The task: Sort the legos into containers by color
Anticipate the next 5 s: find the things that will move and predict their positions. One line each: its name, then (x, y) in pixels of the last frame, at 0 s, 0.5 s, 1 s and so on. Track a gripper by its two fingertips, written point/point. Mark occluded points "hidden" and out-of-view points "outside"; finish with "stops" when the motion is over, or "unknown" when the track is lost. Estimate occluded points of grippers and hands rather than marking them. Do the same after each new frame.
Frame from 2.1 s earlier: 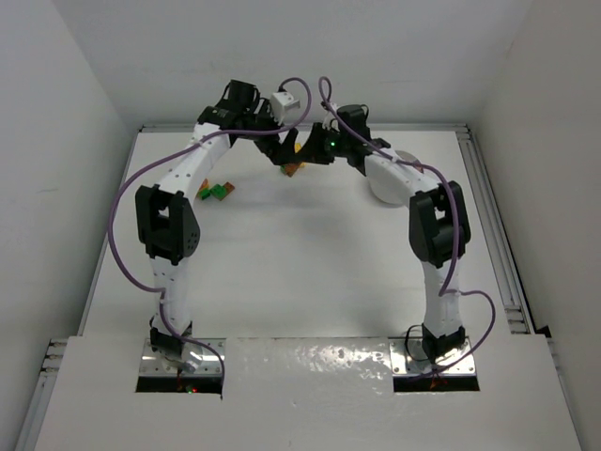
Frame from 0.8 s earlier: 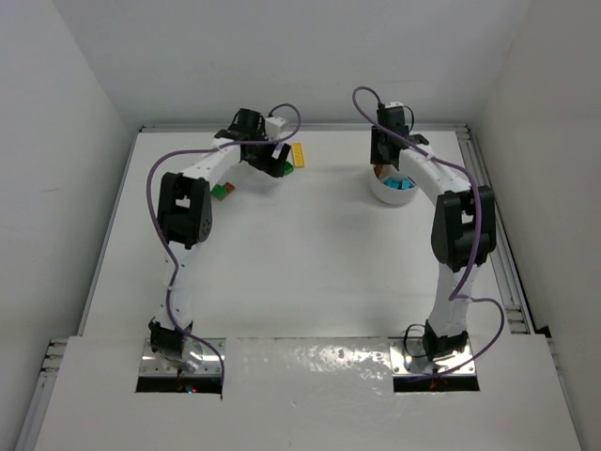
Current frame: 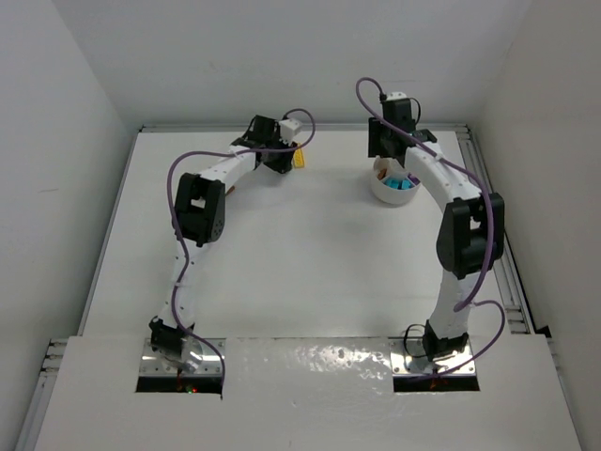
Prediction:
green lego brick: hidden hidden (300, 108) (301, 119) (304, 126) (310, 130) (353, 134) (386, 144) (398, 150) hidden hidden
robot's left gripper: (283, 164)/(291, 168) (286, 157)/(292, 161) (298, 111)/(303, 119) (299, 121)/(303, 130) (303, 124)/(306, 132) (303, 121)/(308, 135) (295, 114)/(310, 141) (279, 128)/(300, 149) (276, 128)/(297, 148) stops
robot's right gripper: (375, 150)/(392, 149) (373, 149)/(389, 148) (345, 115)/(360, 116) (316, 124)/(329, 126) (305, 127)/(316, 129) (305, 126)/(307, 126) (359, 131)/(363, 132) (399, 135)/(403, 136) (401, 146)/(406, 147) (401, 149)/(406, 150) (397, 151)/(411, 152)

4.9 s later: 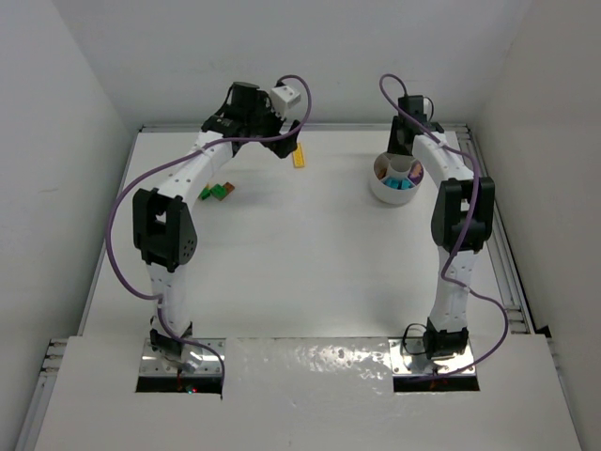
robot's left gripper: (275, 127)/(297, 147) (262, 131)/(286, 142) (195, 131)/(224, 133) (192, 130)/(221, 132) (188, 131)/(217, 131) (184, 134)/(213, 134) (182, 135)/(211, 134) (185, 135)/(214, 134) (190, 135)/(217, 132) (246, 124)/(271, 131) (287, 144)/(311, 151)
robot's right gripper: (397, 151)/(410, 152) (390, 132)/(406, 134) (302, 138)/(319, 137) (293, 166)/(309, 164) (293, 164)/(302, 163) (295, 162)/(307, 161) (300, 158)/(302, 158) (295, 162)/(306, 162) (297, 143)/(312, 145) (304, 149)/(320, 151) (364, 113)/(384, 116)

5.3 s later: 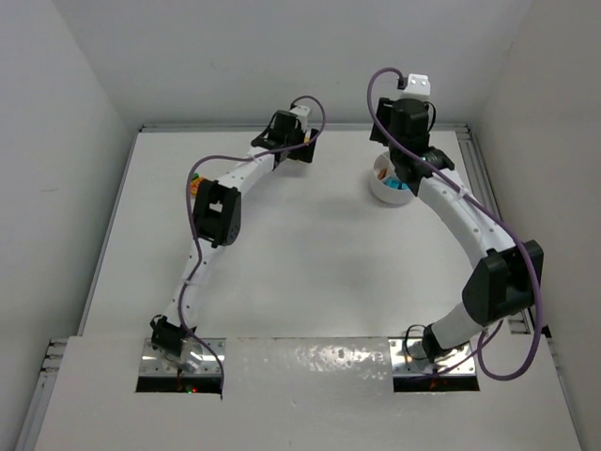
long yellow lego plate: (300, 148) (300, 148) (300, 148) (300, 147) (301, 147) (313, 134) (324, 124) (323, 140) (323, 142) (339, 153) (366, 180)
robot's left gripper: (289, 148)/(312, 154) (291, 148)/(312, 154) (289, 149)/(309, 153) (287, 151)/(303, 154) (292, 153)/(300, 155) (305, 130)/(311, 135) (309, 133)/(312, 143) (313, 142)/(316, 152) (313, 143)/(317, 153) (305, 131)/(320, 160) (292, 133)/(313, 156)
robot's right gripper: (381, 122)/(402, 124) (395, 117)/(418, 119) (398, 118)/(421, 118) (404, 116)/(427, 116) (410, 114)/(434, 114) (392, 120)/(417, 120) (351, 123)/(373, 128) (337, 139)/(351, 144) (336, 139)/(336, 139) (350, 149)/(351, 149) (380, 174)/(381, 174)

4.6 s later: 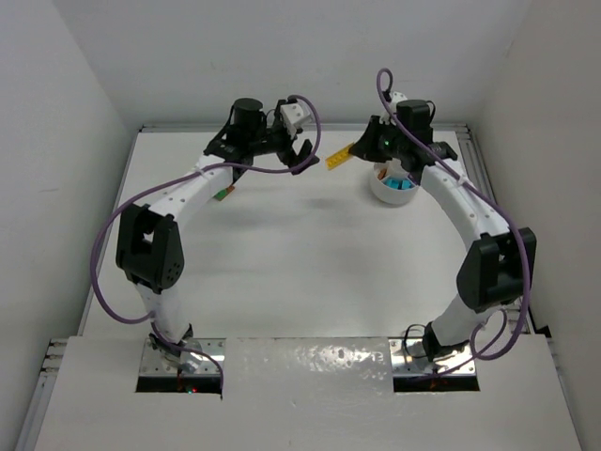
long yellow lego plate: (342, 155) (370, 185) (380, 207) (397, 212) (407, 196) (411, 151) (403, 155) (399, 164) stops
robot's left gripper: (304, 131)/(320, 159) (292, 133)/(313, 156) (291, 137)/(313, 159) (291, 138)/(314, 159) (293, 138)/(316, 159) (289, 137)/(313, 158) (285, 136)/(310, 156) (281, 134)/(307, 155) (268, 130)/(297, 145) (253, 138)/(281, 144) (259, 143)/(287, 144)
robot's right gripper: (353, 150)/(354, 150) (380, 178)/(382, 178) (388, 199)/(389, 199) (407, 208)/(408, 208) (417, 192)/(419, 192) (422, 140)/(424, 140) (413, 143)/(415, 143) (402, 156)/(409, 155) (393, 147)/(414, 145) (382, 140)/(402, 140) (380, 155)/(401, 154)

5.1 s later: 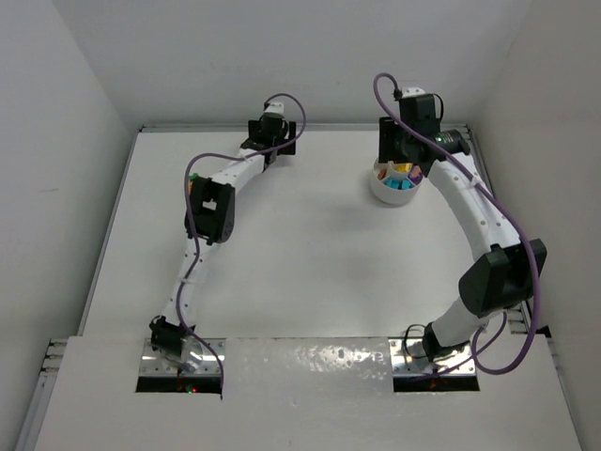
light purple lego brick: hidden hidden hidden hidden hidden (317, 117) (327, 145) (323, 145) (337, 147) (392, 160) (415, 175)
robot's left gripper: (261, 144)/(288, 145) (266, 145)/(289, 145) (271, 143)/(283, 143) (273, 143)/(279, 143) (288, 131)/(294, 133) (317, 113)/(320, 121) (328, 142)/(330, 151) (327, 142)/(328, 151) (324, 126)/(332, 163) (302, 131)/(322, 160) (287, 134)/(310, 160)
robot's right gripper: (384, 154)/(405, 153) (391, 152)/(413, 151) (393, 151)/(415, 149) (395, 150)/(417, 148) (380, 135)/(402, 134) (350, 140)/(368, 139) (331, 136)/(343, 135) (326, 143)/(334, 143) (328, 144)/(333, 144) (412, 157)/(423, 158) (416, 171)/(426, 171)

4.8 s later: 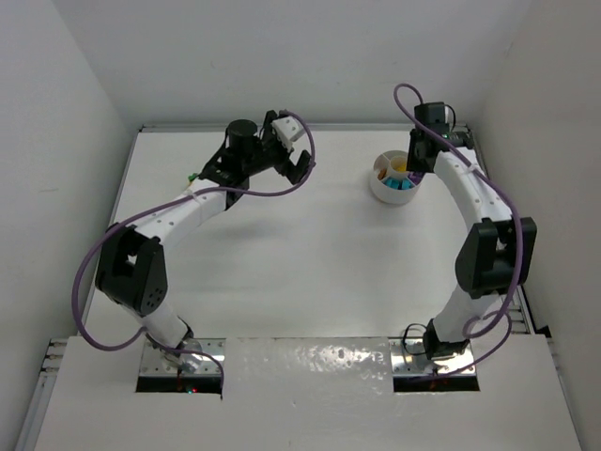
robot's left gripper: (292, 135)/(314, 162) (283, 133)/(307, 159) (283, 133)/(307, 159) (282, 133)/(306, 158) (281, 132)/(305, 158) (280, 133)/(305, 158) (280, 133)/(304, 159) (280, 133)/(304, 159) (279, 133)/(304, 157) (225, 126)/(242, 133) (189, 166)/(204, 174)
robot's right gripper: (417, 168)/(427, 169) (419, 172)/(428, 173) (417, 172)/(426, 173) (415, 171)/(424, 169) (412, 171)/(420, 168) (409, 172)/(418, 170) (408, 174)/(419, 171) (406, 176)/(421, 172) (402, 167)/(422, 162) (388, 147)/(403, 143) (351, 163)/(366, 159)

